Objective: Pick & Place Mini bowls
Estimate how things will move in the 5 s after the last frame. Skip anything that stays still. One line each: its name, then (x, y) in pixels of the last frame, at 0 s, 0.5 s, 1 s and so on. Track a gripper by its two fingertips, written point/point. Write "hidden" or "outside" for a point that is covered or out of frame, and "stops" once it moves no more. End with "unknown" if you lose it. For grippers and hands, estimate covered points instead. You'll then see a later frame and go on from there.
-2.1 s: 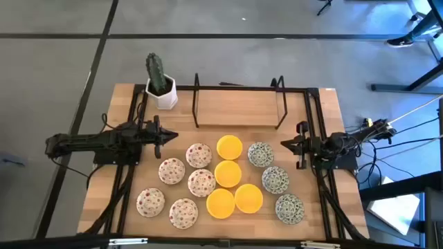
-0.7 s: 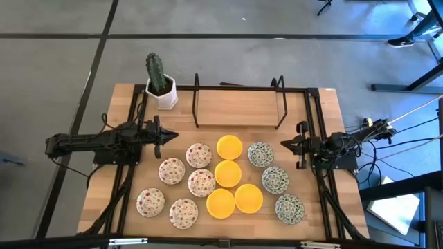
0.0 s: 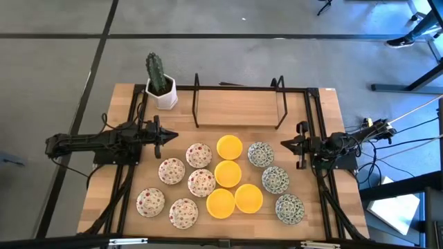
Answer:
robot's left gripper: (179, 135)/(179, 135) (179, 135)/(179, 135) (179, 135)/(179, 135) (179, 135)/(179, 135) (179, 135)/(179, 135) (179, 135)/(179, 135) (178, 132)/(178, 133) (177, 129)/(177, 129) (175, 127)/(175, 127) (177, 128)/(177, 128) (184, 126)/(184, 126)
robot's right gripper: (280, 145)/(280, 144) (280, 145)/(280, 144) (280, 145)/(280, 144) (280, 145)/(280, 144) (280, 145)/(280, 144) (280, 145)/(280, 144) (281, 146)/(281, 145) (281, 152)/(281, 151) (284, 143)/(284, 143) (282, 133)/(282, 133) (282, 125)/(282, 125)

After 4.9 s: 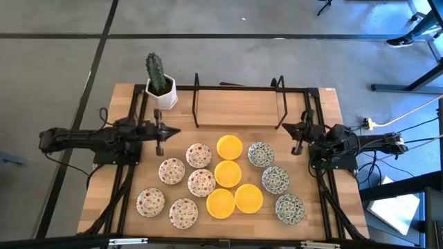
white bowl with red floral pattern: (199, 156) (199, 156) (199, 156) (199, 156) (199, 156) (199, 156) (199, 156) (199, 156) (199, 156) (201, 148) (213, 127)
robot's left gripper: (182, 129)/(182, 129) (196, 125)/(196, 126) (195, 122)/(195, 122) (196, 123)/(196, 123) (196, 133)/(196, 138) (201, 139)/(200, 146) (200, 142)/(199, 149) (203, 143)/(202, 149) (202, 146)/(201, 147) (205, 135)/(205, 135) (215, 111)/(215, 111)
robot's right gripper: (282, 125)/(282, 125) (282, 123)/(282, 122) (282, 122)/(282, 121) (281, 124)/(282, 124) (281, 126)/(281, 126) (280, 129)/(280, 128) (279, 131)/(279, 130) (279, 132)/(279, 132) stops

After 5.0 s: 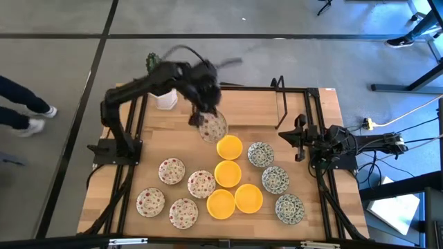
white bowl with red floral pattern: (213, 127) (219, 103) (218, 96) (217, 102) stops
robot's left gripper: (215, 111)/(215, 111) (220, 87)/(220, 87) (218, 87)/(218, 87) (215, 92)/(215, 92) (214, 92)/(214, 93) (214, 90)/(215, 94) (217, 77)/(217, 85) (198, 91)/(198, 92) (187, 110)/(187, 110) (187, 118)/(187, 118) (189, 121)/(189, 121)

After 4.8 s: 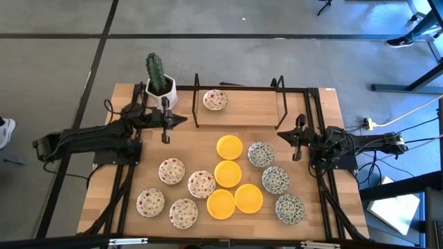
yellow bowl: (229, 147) (229, 147) (229, 147) (229, 147) (229, 147) (229, 147) (229, 147) (229, 147) (229, 147) (231, 146) (242, 145)
robot's left gripper: (188, 119)/(188, 119) (192, 128)/(192, 128) (193, 130)/(193, 130) (193, 129)/(193, 129) (193, 132)/(193, 132) stops
robot's right gripper: (277, 135)/(277, 134) (276, 139)/(276, 138) (272, 137)/(272, 137) (243, 138)/(243, 137) (230, 139)/(230, 136) (230, 137)/(231, 130) (232, 137)/(236, 129) (233, 143)/(236, 135) (232, 142)/(233, 138) (230, 137)/(230, 137) (235, 133)/(235, 133)

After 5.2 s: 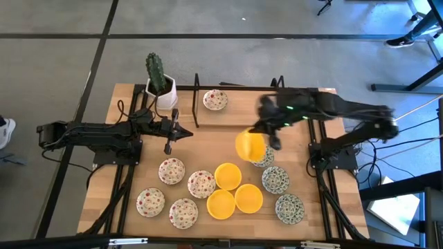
yellow bowl: (250, 145) (265, 160) (264, 160) (254, 125) (245, 116) (241, 115) (241, 114) stops
robot's right gripper: (250, 130)/(250, 130) (266, 144)/(266, 144) (264, 145)/(264, 145) (257, 110)/(257, 110) (245, 101)/(245, 101) (242, 103)/(242, 103) (242, 103)/(242, 103) (240, 103)/(241, 101) (237, 94)/(238, 91) (240, 112)/(239, 111) (260, 136)/(259, 136)

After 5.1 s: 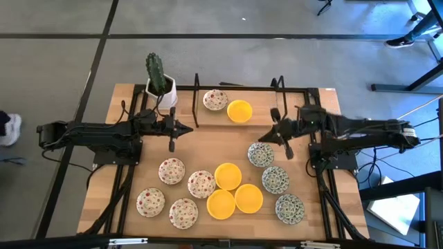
robot's left gripper: (194, 129)/(194, 129) (194, 126)/(194, 126) (192, 117)/(192, 117) stops
robot's right gripper: (260, 139)/(260, 139) (262, 146)/(262, 145) (262, 149)/(262, 148) (260, 145)/(260, 145) (255, 143)/(255, 143) (273, 135)/(272, 135) (274, 125)/(274, 125) (268, 138)/(270, 132) (263, 142)/(267, 132) (260, 146)/(265, 138) (258, 148)/(262, 140)

